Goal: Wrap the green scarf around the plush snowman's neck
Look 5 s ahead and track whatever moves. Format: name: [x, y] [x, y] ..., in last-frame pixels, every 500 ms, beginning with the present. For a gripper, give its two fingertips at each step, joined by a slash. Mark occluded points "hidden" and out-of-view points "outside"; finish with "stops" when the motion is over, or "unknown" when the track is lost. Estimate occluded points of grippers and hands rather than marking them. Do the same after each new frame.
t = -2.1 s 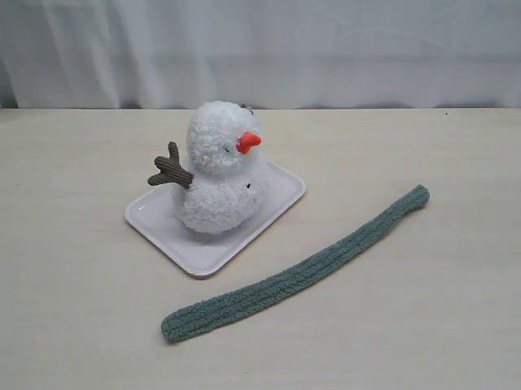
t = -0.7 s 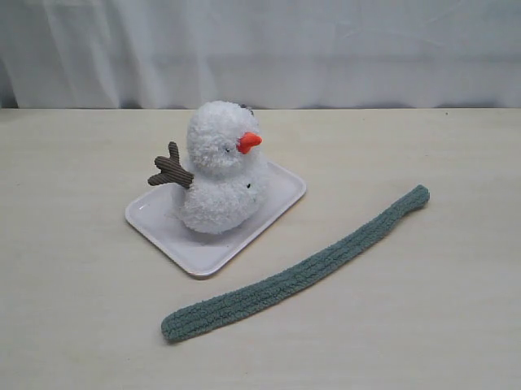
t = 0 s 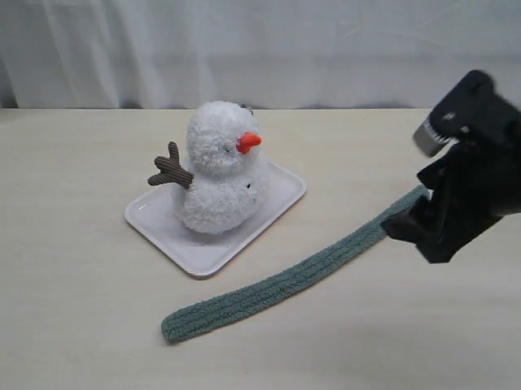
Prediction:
green scarf: [299, 272] [299, 272] [298, 271] [297, 263] [296, 256] [281, 224] [278, 161] [250, 132] [233, 135] [232, 143] [229, 159]
robot's right gripper: [388, 225]/[421, 182] [336, 280]/[336, 226] [331, 276]/[322, 231] [317, 261]/[312, 232] [317, 252]/[316, 249] [300, 204]/[299, 200] [301, 103]/[302, 99] [252, 28]/[253, 23] [256, 36]/[256, 32] [239, 75]/[238, 72] [220, 98]/[220, 93]

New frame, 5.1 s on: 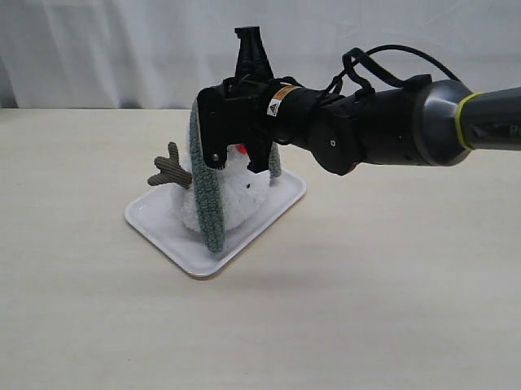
green scarf: [229, 163] [226, 166] [224, 169] [224, 171] [223, 171] [223, 171] [223, 171] [223, 171] [243, 195] [251, 210] [247, 213]
white plush snowman: [219, 169] [219, 170] [218, 171] [220, 171] [220, 171] [220, 171] [220, 171] [220, 171] [240, 196] [249, 211] [248, 215]
white rectangular tray: [216, 211] [215, 212] [214, 213] [214, 213] [214, 213] [214, 213] [214, 213] [214, 213] [229, 239] [236, 256] [235, 261]
robot's right gripper: [220, 101]/[219, 90] [220, 119]/[235, 83] [201, 130]/[223, 100] [227, 143]/[251, 121] [224, 129]/[251, 107] [313, 157]/[345, 149] [300, 197]/[328, 194] [288, 194]/[314, 193] [297, 192]/[305, 192] [299, 195]/[304, 195] [303, 195]/[307, 195]

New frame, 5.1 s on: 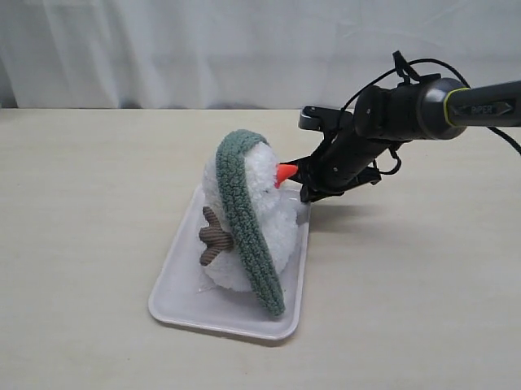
green scarf: [247, 214] [253, 224] [254, 225] [254, 225] [254, 225] [254, 224] [255, 223] [239, 208] [219, 193] [210, 191] [209, 193]
white plush snowman: [248, 215] [253, 224] [253, 225] [253, 225] [253, 225] [254, 224] [255, 223] [239, 206] [218, 190] [208, 189] [207, 192]
white rectangular tray: [235, 262] [238, 268] [239, 269] [239, 269] [239, 269] [239, 269] [240, 268] [222, 255] [200, 239] stops
robot's right gripper: [303, 197]/[308, 197] [304, 218]/[326, 217] [334, 201]/[358, 197] [352, 199]/[377, 186] [224, 338]/[247, 300] [217, 367]/[231, 331] [215, 361]/[224, 327] [201, 329]/[203, 322] [136, 287]/[140, 282] [145, 292]/[159, 274] [131, 285]/[154, 255]

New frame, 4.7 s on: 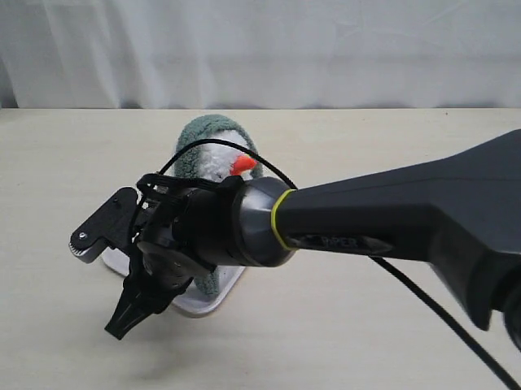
green scarf: [210, 193] [208, 193] [208, 193] [208, 193] [208, 193] [208, 193] [208, 193] [211, 205] [239, 198] [266, 223] [273, 237]
white plush snowman: [208, 192] [206, 193] [206, 193] [206, 193] [206, 193] [206, 193] [206, 193] [210, 204] [236, 196] [265, 219] [272, 232]
white rectangular tray: [196, 239] [196, 239] [196, 239] [196, 239] [196, 239] [195, 239] [195, 239] [198, 251] [227, 242] [253, 267] [258, 282]
robot's right gripper: [147, 294]/[167, 269] [178, 223]/[204, 199] [291, 152]/[317, 148] [288, 188]/[308, 183] [286, 204]/[306, 199] [278, 191]/[299, 188] [277, 197]/[295, 195] [282, 205]/[288, 205] [316, 211]/[323, 211] [351, 245]/[359, 247] [347, 258]/[370, 260]

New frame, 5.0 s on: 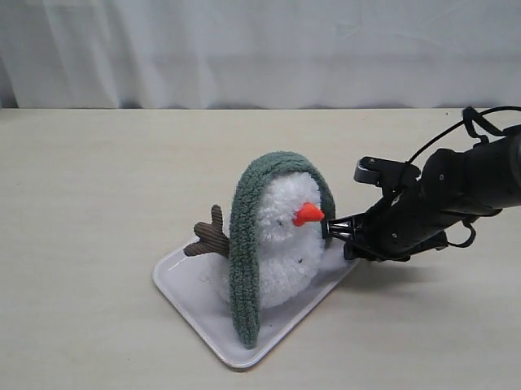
green scarf: [273, 237] [273, 244] [273, 244] [273, 244] [267, 222] [277, 207] [305, 202] [317, 212] stops
white plush snowman: [272, 232] [273, 240] [273, 240] [273, 240] [267, 223] [277, 211] [305, 208] [316, 219] stops
white rectangular tray: [258, 282] [263, 288] [263, 288] [263, 288] [259, 267] [274, 252] [302, 247] [312, 258] stops
robot's right gripper: [347, 258]/[370, 260] [343, 240]/[369, 236] [351, 238]/[374, 232] [341, 246]/[362, 240] [344, 249]/[351, 248] [363, 253]/[371, 254] [387, 268]/[395, 268] [394, 281]/[409, 281] [399, 285]/[426, 284] [411, 184]/[440, 180] [443, 129]/[450, 128]

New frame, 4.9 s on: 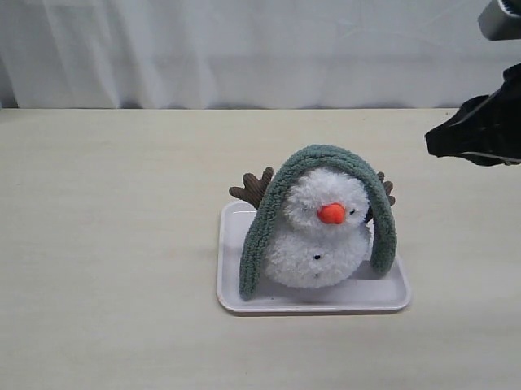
green scarf: [317, 214] [317, 214] [317, 214] [317, 214] [317, 214] [317, 214] [315, 208] [314, 195] [315, 204] stops
robot's right gripper: [430, 140]/[448, 136] [449, 103]/[452, 102] [390, 49]/[394, 48] [338, 141]/[356, 125] [333, 153]/[348, 132] [326, 173]/[337, 150] [329, 161]/[330, 158] [326, 130]/[328, 128] [331, 152]/[333, 150] [325, 153]/[342, 143] [362, 118]/[388, 106]

